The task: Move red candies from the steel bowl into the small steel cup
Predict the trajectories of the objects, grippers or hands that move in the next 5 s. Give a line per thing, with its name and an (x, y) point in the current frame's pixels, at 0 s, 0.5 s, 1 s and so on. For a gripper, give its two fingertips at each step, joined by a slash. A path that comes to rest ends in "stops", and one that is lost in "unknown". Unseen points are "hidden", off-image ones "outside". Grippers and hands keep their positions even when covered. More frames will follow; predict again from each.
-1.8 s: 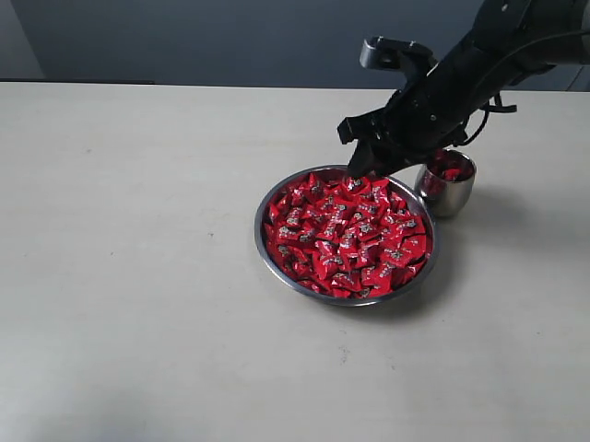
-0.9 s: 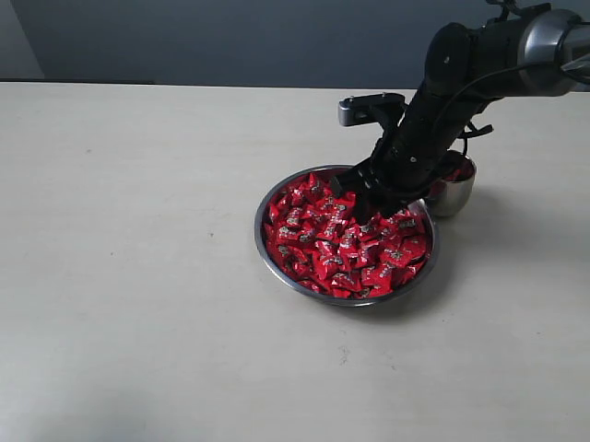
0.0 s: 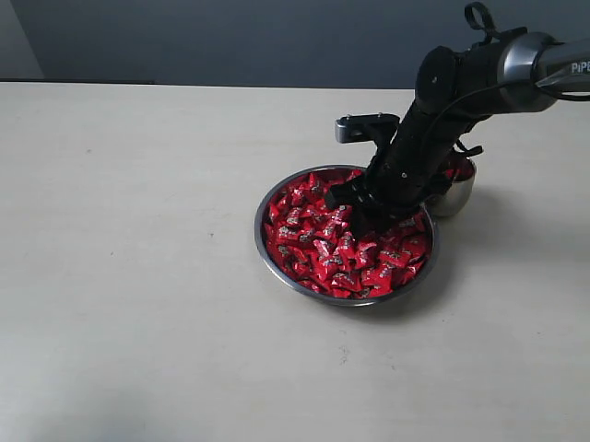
red wrapped candy: (364, 229) hidden (380, 162) (465, 131) (452, 156) (449, 159) (448, 164) (448, 167) hidden hidden hidden
robot's right gripper: (348, 237)/(370, 233) (352, 236)/(366, 234) (361, 170)/(377, 167) (460, 123)/(478, 120) (443, 151)/(460, 148) (441, 149)/(459, 146) (434, 151)/(461, 148) (391, 157)/(417, 152) (392, 208)/(419, 203) (390, 252)/(419, 252) (360, 244)/(387, 251)

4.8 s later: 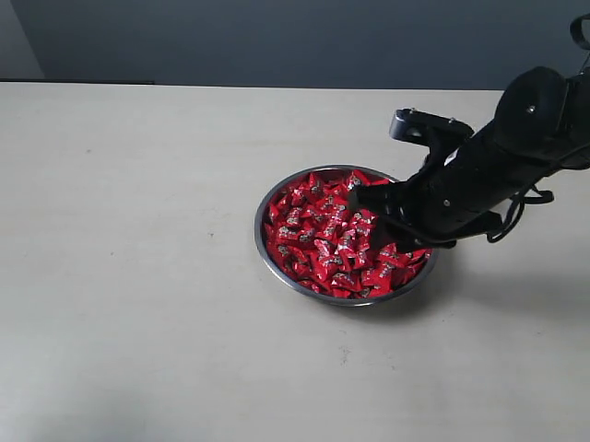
robot's right gripper: (366, 242)/(393, 247) (353, 233)/(379, 243) (333, 231)/(357, 249) (353, 236)/(378, 256) (371, 246)/(400, 261) (372, 263)/(400, 277) (364, 252)/(391, 266) (356, 241)/(382, 256) (350, 241)/(375, 257) (359, 263)/(386, 279) (366, 268)/(394, 283)

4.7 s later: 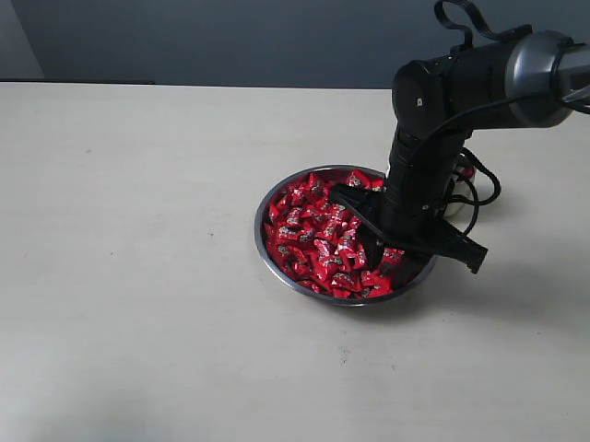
red wrapped candy: (393, 257) (389, 257) (383, 262) (393, 231) (417, 196) (467, 141) (468, 131) (458, 147) (455, 158) (452, 165) (452, 167)
robot's right gripper: (368, 272)/(396, 287) (366, 271)/(394, 286) (364, 278)/(391, 293) (372, 278)/(386, 286) (390, 209)/(406, 214) (477, 128)/(494, 131) (444, 142)/(458, 144) (446, 159)/(460, 161) (445, 153)/(458, 155) (440, 153)/(462, 155) (396, 142)/(416, 147)

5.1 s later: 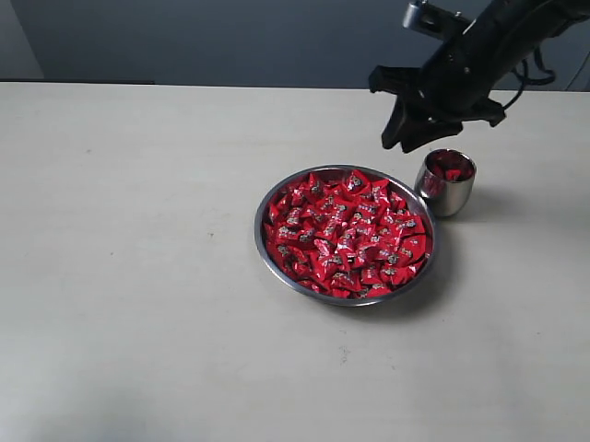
robot's right gripper: (375, 144)/(394, 148) (326, 164)/(346, 166) (325, 199)/(344, 200) (314, 217)/(332, 213) (309, 218)/(330, 221) (295, 221)/(317, 229) (303, 222)/(324, 231) (309, 214)/(330, 223) (313, 228)/(334, 235) (316, 227)/(337, 233) (314, 231)/(335, 238)

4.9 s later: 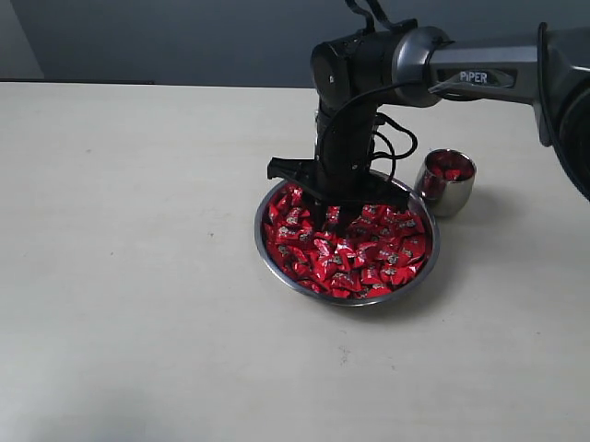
red wrapped candy: (335, 215) (335, 219) (335, 222) (337, 221) (340, 206) (370, 181) (417, 156) (464, 131) (467, 137) (459, 151) (453, 164)
robot's right gripper: (314, 231)/(335, 238) (315, 236)/(336, 242) (316, 241)/(337, 247) (313, 241)/(341, 248) (323, 240)/(340, 243) (336, 180)/(355, 183) (409, 138)/(429, 138) (452, 123)/(471, 124) (436, 150)/(454, 151) (437, 153)/(455, 154) (438, 155)/(463, 156)

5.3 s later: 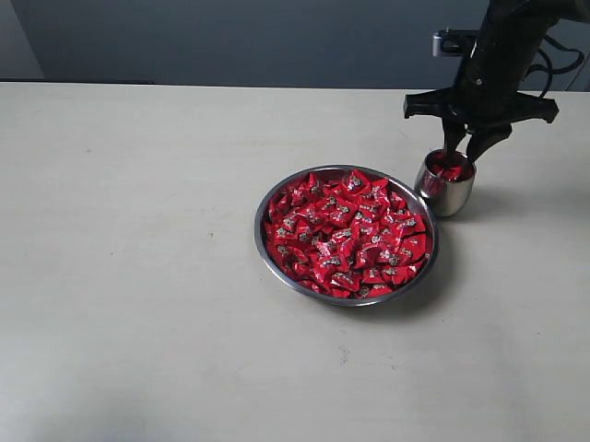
robot's right gripper: (440, 158)/(465, 159) (432, 129)/(457, 131) (376, 146)/(400, 147) (351, 201)/(375, 199) (379, 217)/(404, 214) (378, 191)/(403, 187) (348, 215)/(372, 214) (303, 256)/(334, 251) (306, 263)/(343, 255) (307, 277)/(344, 269) (311, 274)/(327, 271)

